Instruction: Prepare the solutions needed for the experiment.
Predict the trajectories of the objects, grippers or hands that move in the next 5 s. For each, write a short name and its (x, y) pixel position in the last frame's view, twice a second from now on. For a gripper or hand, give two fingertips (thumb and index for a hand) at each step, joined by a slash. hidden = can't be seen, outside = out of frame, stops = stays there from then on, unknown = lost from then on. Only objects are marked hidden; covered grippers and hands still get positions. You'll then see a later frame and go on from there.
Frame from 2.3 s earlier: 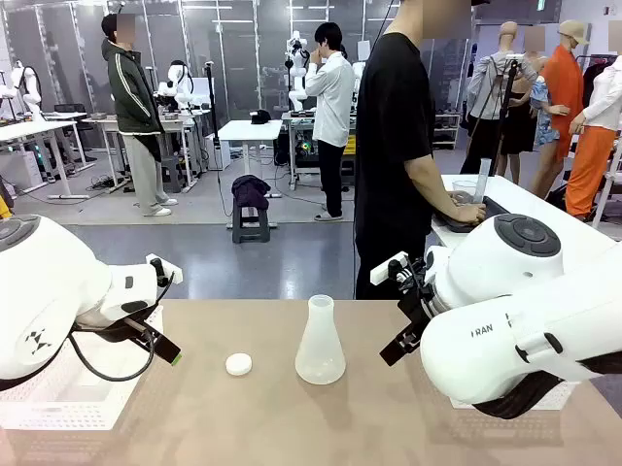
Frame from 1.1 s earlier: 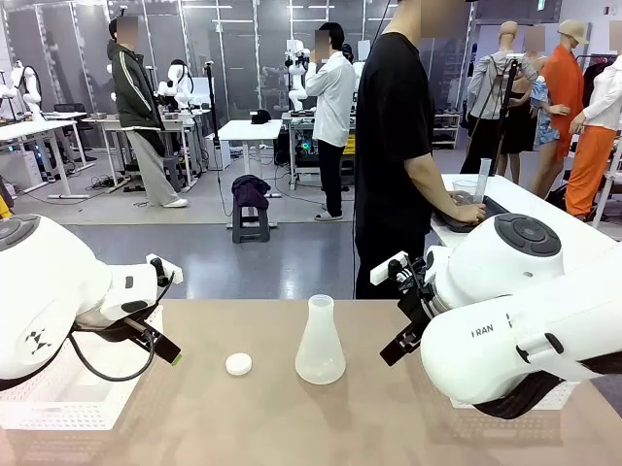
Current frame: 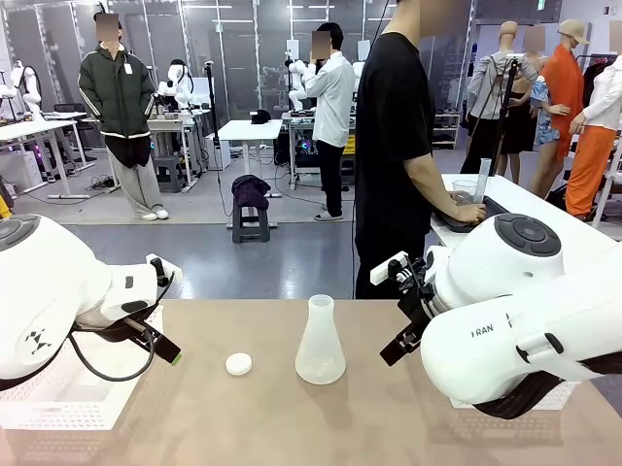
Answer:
plastic graduated cylinder: (480, 189) (480, 189) (480, 189) (475, 188) (451, 183) (427, 178) (396, 173) (338, 171) (281, 173) (270, 187) (260, 203)
clear measuring beaker with handle: (466, 197) (466, 197) (466, 197) (466, 195) (461, 187) (457, 178) (447, 171) (404, 172) (343, 180) (328, 192) (323, 209)
hand on the left: (477, 205)/(485, 211) (477, 205)/(485, 210) (476, 204)/(485, 210) (472, 203)/(480, 209) (449, 196)/(456, 205) (427, 190)/(432, 200) (398, 184)/(401, 197) (343, 183)/(343, 196) (289, 186)/(285, 201) (277, 200)/(270, 216) (269, 217)/(261, 235)
hand on the right: (454, 198)/(468, 198) outside outside outside outside outside (436, 171)/(458, 175) (397, 169)/(420, 173) (351, 177)/(362, 183) (338, 191)/(339, 206) (335, 206)/(336, 222)
robot's left gripper: (175, 361)/(145, 340) (197, 350)/(166, 335) (186, 284)/(169, 294) (181, 242)/(182, 274) (180, 247)/(181, 278) stops
robot's right gripper: (420, 336)/(387, 360) (406, 328)/(371, 345) (383, 283)/(356, 273) (360, 286)/(343, 258) (360, 290)/(342, 263) (385, 301)/(360, 290) (469, 286)/(447, 303) (503, 272)/(488, 292) (503, 272)/(489, 292) (494, 284)/(495, 308) (492, 295)/(499, 317)

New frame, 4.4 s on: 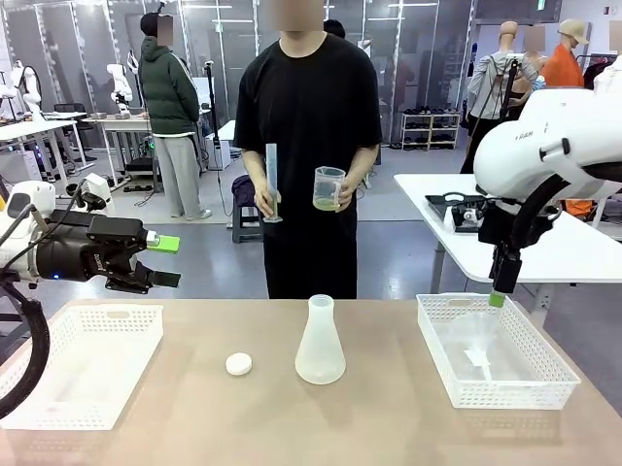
clear plastic funnel: (476, 337) (476, 337) (476, 337) (476, 337) (476, 337) (476, 337) (476, 336) (476, 336) (480, 298) (489, 244) (495, 219)
plastic graduated cylinder: (272, 183) (262, 199) (251, 215) (242, 229) (240, 232) (237, 236) (239, 234) (240, 232) (244, 236) (247, 239) (250, 241)
clear measuring beaker with handle: (328, 188) (324, 205) (319, 222) (317, 236) (321, 234) (326, 232) (324, 233) (323, 234) (321, 242) (321, 247) (321, 249)
hand on the left: (279, 196)/(272, 213) (270, 214)/(263, 231) (262, 231)/(253, 249) (254, 246)/(246, 265) (251, 249)/(244, 267) (249, 251)/(243, 270) (251, 249)/(245, 268) (253, 248)/(248, 267) (257, 254)/(250, 273) (260, 256)/(253, 276) (263, 258)/(256, 279)
hand on the right: (339, 188)/(340, 203) (336, 203)/(336, 219) (332, 218)/(333, 234) (330, 229)/(331, 246) (335, 226)/(338, 242) (340, 223)/(345, 239) (339, 224)/(343, 240) (337, 225)/(341, 241) (336, 235)/(336, 251) (337, 241)/(336, 257) (338, 244)/(336, 259)
robot's right gripper: (495, 281)/(494, 305) (493, 293)/(499, 315) (484, 302)/(494, 322) (477, 313)/(489, 330) (474, 323)/(486, 336) (477, 333)/(483, 341) (478, 339)/(479, 340) (478, 337)/(479, 337) (481, 302)/(481, 303) (486, 241)/(486, 243) (495, 220)/(495, 223)

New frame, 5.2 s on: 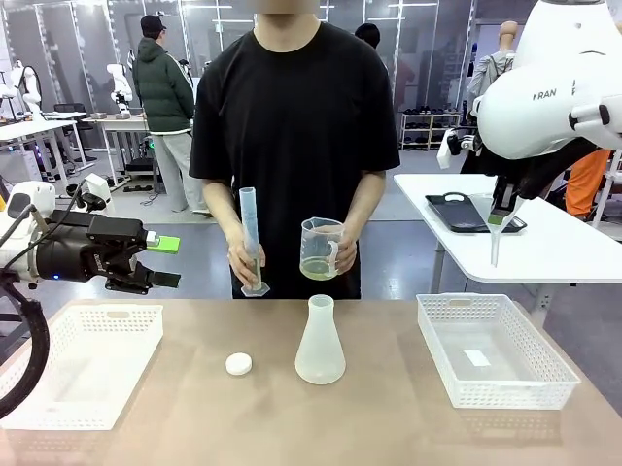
clear plastic funnel: (497, 217) (496, 217) (407, 199) (343, 206) (314, 215) (311, 220) (311, 226) (312, 241) (311, 252) (310, 263) (313, 272)
robot's right gripper: (494, 221)/(494, 223) (492, 220)/(491, 222) (407, 208)/(407, 211) (340, 214)/(341, 216) (322, 229)/(323, 232) (322, 231)/(323, 234) (320, 236)/(322, 239) (323, 251)/(324, 253) (320, 264)/(321, 266) (318, 275)/(319, 278) (317, 274)/(324, 289)

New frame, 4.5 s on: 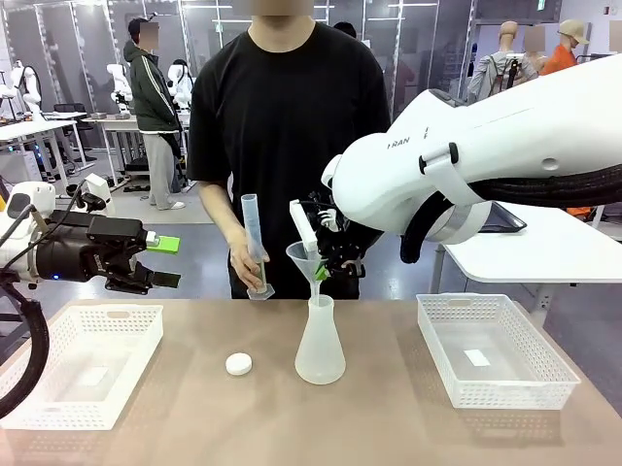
clear plastic funnel: (310, 263) (313, 272) (317, 281) (320, 289) stops
clear measuring beaker with handle: hidden hidden hidden hidden hidden (332, 243) (341, 241) (353, 242) (363, 246) (373, 251) (374, 250)
hand on the left: (268, 257)/(261, 284) (267, 259)/(260, 284) (265, 261)/(258, 284) (263, 263)/(257, 283) (265, 264)/(258, 285) (265, 266)/(258, 285) (263, 258)/(258, 284) (258, 252)/(257, 280) (251, 252)/(256, 276) (244, 252)/(254, 272) (243, 251)/(254, 270)
hand on the right: outside outside outside outside outside (324, 226)/(337, 251) (331, 223)/(351, 246) (339, 228)/(364, 240) (344, 239)/(370, 236) (350, 249)/(376, 231) (351, 249)/(373, 231)
robot's right gripper: (318, 275)/(319, 278) (317, 274)/(324, 289) (317, 271)/(326, 294) (317, 271)/(326, 293) (317, 271)/(326, 293) (330, 262)/(338, 286) (410, 279)/(409, 301) (446, 278)/(435, 279) (423, 280)/(419, 263) (415, 296)/(413, 278) (418, 295)/(418, 278)

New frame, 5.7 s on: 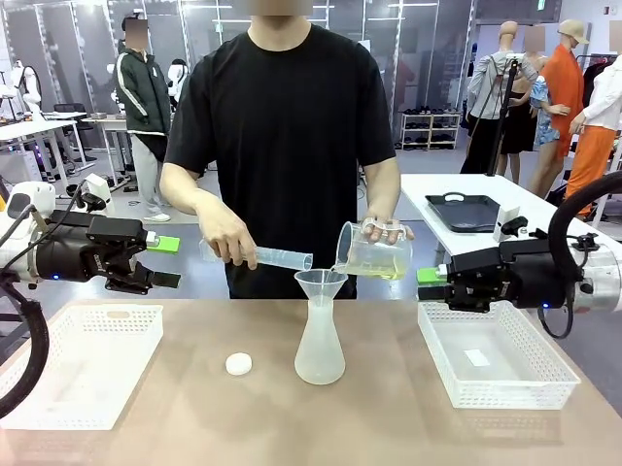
plastic graduated cylinder: (257, 255) (256, 254) (256, 253) (256, 252) (256, 251) (257, 249) (258, 247) (261, 243) (263, 243) (261, 245) (245, 244)
clear measuring beaker with handle: (373, 250) (373, 249) (373, 248) (372, 248) (370, 247) (366, 247) (362, 246) (355, 245) (356, 245) (365, 244) (361, 243)
hand on the left: (244, 249)/(254, 268) (243, 248)/(252, 266) (243, 247)/(252, 266) (243, 246)/(252, 265) (243, 245)/(251, 263) (245, 243)/(251, 261) (246, 241)/(252, 258) (249, 237)/(254, 255) (251, 237)/(257, 254) (255, 241)/(259, 260) (256, 248)/(252, 269)
hand on the right: (353, 248)/(367, 233) (353, 247)/(366, 231) (353, 246)/(365, 229) (352, 249)/(362, 230) (352, 255)/(356, 229) (351, 255)/(349, 229) (350, 255)/(342, 228) (350, 256)/(333, 226) (349, 255)/(338, 226) (346, 245)/(366, 228) (352, 230)/(383, 245)
robot's right gripper: (416, 294)/(416, 276) (416, 281)/(418, 259) stops

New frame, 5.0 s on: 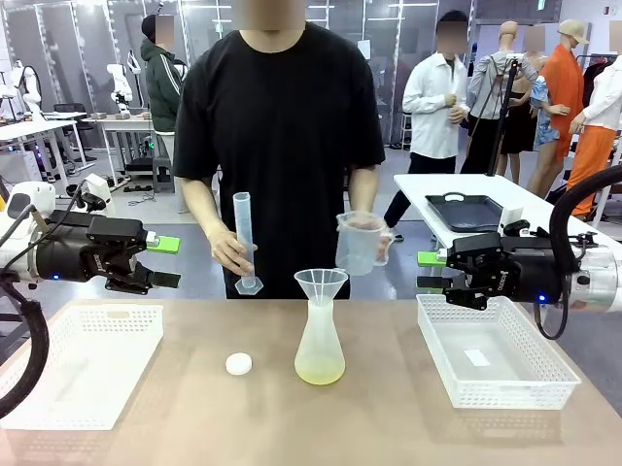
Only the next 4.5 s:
plastic graduated cylinder: (245, 244) (241, 247) (256, 244) (329, 241) (431, 250) (448, 289) stops
clear measuring beaker with handle: (361, 243) (342, 244) (353, 243) (412, 254) (487, 284) (484, 310) stops
hand on the left: (256, 248)/(252, 269) (251, 250)/(245, 270) (266, 249)/(262, 265) (332, 243)/(335, 259) (427, 247)/(433, 265) (450, 283)/(455, 303) (419, 286)/(421, 304) (281, 280)/(279, 289) (233, 296)/(227, 305) (234, 296)/(228, 305)
hand on the right: (352, 230)/(383, 245) (336, 232)/(363, 245) (345, 229)/(375, 242) (397, 237)/(433, 250) (466, 264)/(506, 272) (465, 292)/(512, 292) (449, 292)/(495, 295) (383, 288)/(390, 297) (368, 284)/(376, 294) (363, 277)/(370, 285)
robot's right gripper: (415, 282)/(417, 259) (415, 282)/(417, 259) (415, 282)/(417, 259) (413, 272)/(412, 251) (405, 263)/(393, 252) (404, 262)/(392, 252) (399, 261)/(384, 254) (384, 256)/(367, 251) (383, 255)/(364, 249) (368, 261)/(349, 254)

